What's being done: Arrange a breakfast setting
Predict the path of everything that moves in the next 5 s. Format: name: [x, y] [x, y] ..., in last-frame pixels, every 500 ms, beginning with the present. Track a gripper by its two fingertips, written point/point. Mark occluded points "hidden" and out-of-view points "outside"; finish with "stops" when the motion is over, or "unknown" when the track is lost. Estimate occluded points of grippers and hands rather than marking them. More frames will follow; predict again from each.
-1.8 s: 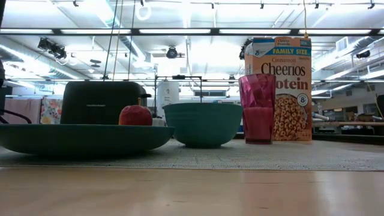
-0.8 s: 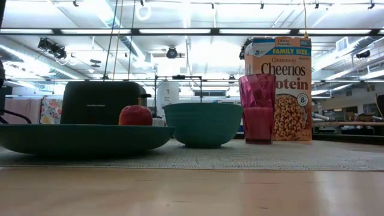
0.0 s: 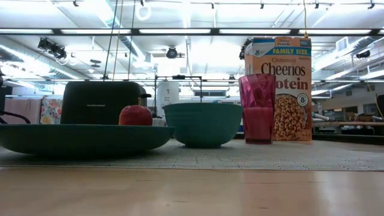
metal spoon: hidden hidden hidden [326, 59] [321, 78] [307, 98] [299, 113] [308, 120] [310, 125] [289, 128] [295, 135]
robot's right gripper: outside outside outside [345, 13]/[345, 14] [342, 43]/[342, 44] [337, 65]/[338, 65] [324, 82]/[324, 82] [349, 96]/[350, 97] [368, 110]/[369, 110] [320, 116]/[321, 117] [316, 141]/[318, 142]

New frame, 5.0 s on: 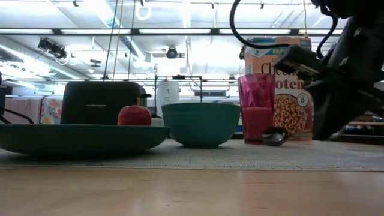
metal spoon: [295, 135] [317, 144] [316, 146] [316, 148] stops
orange Cheerios cereal box: [278, 89] [278, 89] [278, 89] [278, 89] [278, 89] [278, 89] [278, 89] [278, 89] [278, 89] [278, 90] [272, 76]
robot's left gripper: outside outside outside outside outside outside outside outside outside outside [201, 20]/[210, 6]
robot's right gripper: [316, 141]/[318, 142] [327, 142]/[339, 147] [323, 125]/[335, 129] [311, 144]/[319, 145] [297, 139]/[305, 140] [295, 135]/[303, 136] [288, 48]/[291, 56] outside/[267, 3] [264, 42]/[266, 43] [271, 61]/[271, 63] [271, 50]/[271, 51]

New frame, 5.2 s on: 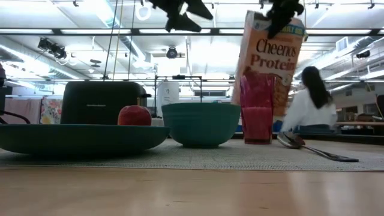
orange Cheerios cereal box: [267, 67] [246, 49] [242, 47] [238, 41] [233, 34] [231, 28] [223, 11] hidden hidden hidden hidden
robot's left gripper: [203, 30]/[212, 18] [204, 43]/[214, 38] [208, 45]/[217, 42] [211, 42]/[218, 40] [209, 40]/[216, 38] [209, 36]/[213, 36] [200, 18]/[205, 17] outside outside outside outside
robot's right gripper: [268, 39]/[268, 39] [256, 17]/[256, 17] [256, 9]/[256, 9] [253, 2]/[253, 2] outside outside outside outside outside outside outside

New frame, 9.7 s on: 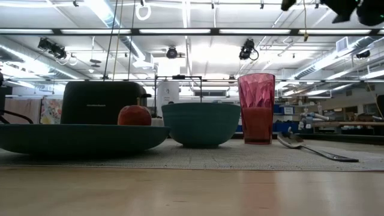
orange Cheerios cereal box: hidden hidden [335, 5] hidden hidden [359, 3] [309, 23] [278, 35] [276, 37] [275, 39] [272, 37]
robot's right gripper: outside outside outside outside outside outside [335, 8]/[316, 30] [328, 16]/[310, 33] [326, 18]/[310, 34] [324, 12]/[308, 27] [322, 7]/[305, 22]

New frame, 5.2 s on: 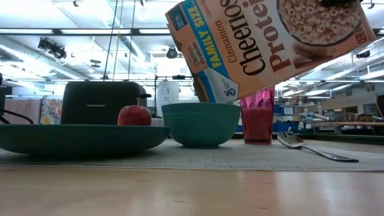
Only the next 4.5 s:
orange Cheerios cereal box: [270, 35] [268, 30] [276, 28] [277, 24] [278, 20] [284, 13] [295, 7] [303, 1] hidden hidden
robot's right gripper: [320, 5]/[303, 20] outside/[301, 16] outside/[307, 11] outside/[308, 10] outside/[309, 9] outside/[318, 4] outside/[330, 2] outside outside outside

